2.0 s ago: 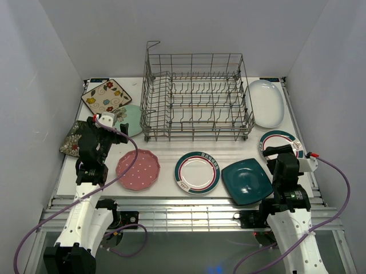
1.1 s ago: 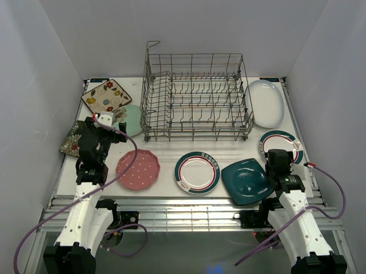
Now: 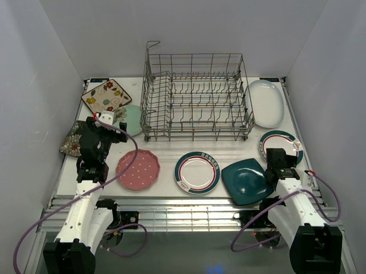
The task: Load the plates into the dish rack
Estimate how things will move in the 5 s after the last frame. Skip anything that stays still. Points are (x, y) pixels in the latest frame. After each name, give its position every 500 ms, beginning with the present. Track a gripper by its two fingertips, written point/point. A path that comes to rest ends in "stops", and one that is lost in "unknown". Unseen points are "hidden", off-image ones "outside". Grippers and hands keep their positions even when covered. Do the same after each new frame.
right gripper: (269, 155)/(270, 165) (274, 156)/(273, 164) (276, 156)/(275, 164) (277, 156)/(276, 163) (277, 156)/(276, 163) (277, 157)/(276, 163) (277, 159)/(276, 163) (277, 161)/(276, 164) (277, 162)/(277, 165) (279, 161)/(279, 164) (281, 159)/(281, 162)

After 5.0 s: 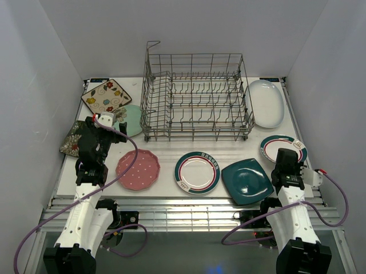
round plate with green and red rim: (284, 150) (285, 148) (287, 143) (290, 137) (292, 130) (291, 119) (286, 105) (273, 96) (262, 88) (250, 73) (247, 69)
right gripper: (281, 159)/(281, 162) (284, 155)/(284, 159) (288, 151)/(287, 154) (291, 145)/(291, 149) (294, 140)/(294, 143) (294, 132)/(295, 136) (292, 121)/(293, 124) (286, 112)/(287, 115) (277, 102)/(278, 104) (262, 86)/(265, 87) (255, 80)/(257, 81)

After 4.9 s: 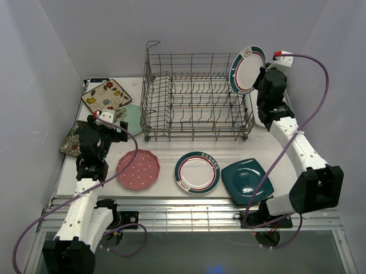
round plate with green and red rim: (248, 70) (243, 65) (240, 59) (238, 58) (238, 61) (238, 65) (235, 69) (233, 72) stops
right gripper: (256, 81)/(259, 82) (247, 73)/(251, 74) (240, 67)/(244, 67) (237, 63)/(241, 64) (237, 63)/(240, 64) (236, 66)/(240, 67) (234, 70)/(238, 70) (233, 73)/(236, 73) (232, 73)/(236, 73) (230, 68)/(241, 68) (225, 58)/(254, 61)

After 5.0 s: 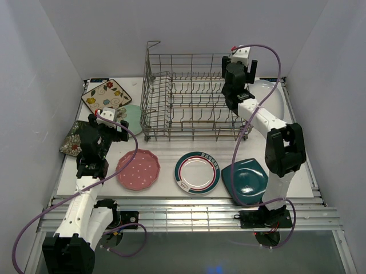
right gripper: (225, 57)/(254, 60) (233, 71)/(266, 76) (237, 112)/(270, 116) (241, 126)/(264, 134) (245, 140)/(259, 151) (252, 144)/(259, 156) (260, 139)/(265, 150) (268, 128)/(272, 139) (272, 118)/(275, 130) (270, 118)/(272, 129) (269, 118)/(272, 128)

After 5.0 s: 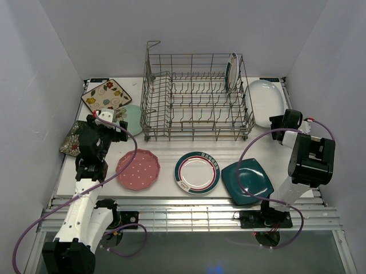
white oval plate: (265, 104) (265, 103) (266, 103) (267, 107) (268, 113) (271, 121) (274, 130) (275, 135) (275, 139) (276, 140) (275, 144)
left gripper: (89, 115)/(124, 122) (90, 115)/(124, 122) (90, 115)/(125, 122) (95, 111)/(131, 123) (117, 107)/(141, 124) (145, 106)/(157, 127) (178, 108)/(185, 131) (210, 116)/(212, 140) (239, 132)/(235, 155) (257, 145)/(248, 162) (266, 152)/(255, 162)
right gripper: (269, 118)/(272, 128) (269, 122)/(271, 127) (270, 122)/(271, 126) (273, 124)/(274, 127) (275, 128)/(277, 131) (278, 134)/(280, 138) (281, 143)/(283, 146) (282, 146)/(284, 150) (285, 148)/(286, 151) stops

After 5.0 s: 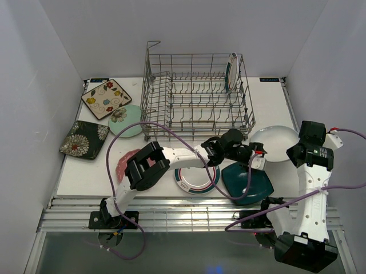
white oval plate: (275, 144) (276, 144) (277, 144) (278, 146) (284, 143) (292, 137) (296, 125) (295, 109) (286, 98) (274, 93) (259, 87)
left gripper: (267, 153)/(256, 162) (268, 153)/(259, 160) (269, 153)/(262, 159) (270, 158)/(265, 160) (275, 157)/(271, 160) (283, 153)/(279, 158) (287, 143)/(283, 148) (287, 130)/(284, 135) (281, 119)/(279, 124) (273, 114)/(272, 119) (261, 107)/(261, 112)
right gripper: (287, 150)/(288, 154) (287, 151)/(288, 154) (288, 150)/(289, 154) (289, 151)/(290, 154) (294, 149)/(295, 153) (300, 146)/(302, 149) (305, 139)/(306, 142) (307, 129)/(308, 131) (304, 114)/(305, 118) (295, 103)/(296, 107) (276, 95)/(278, 99)

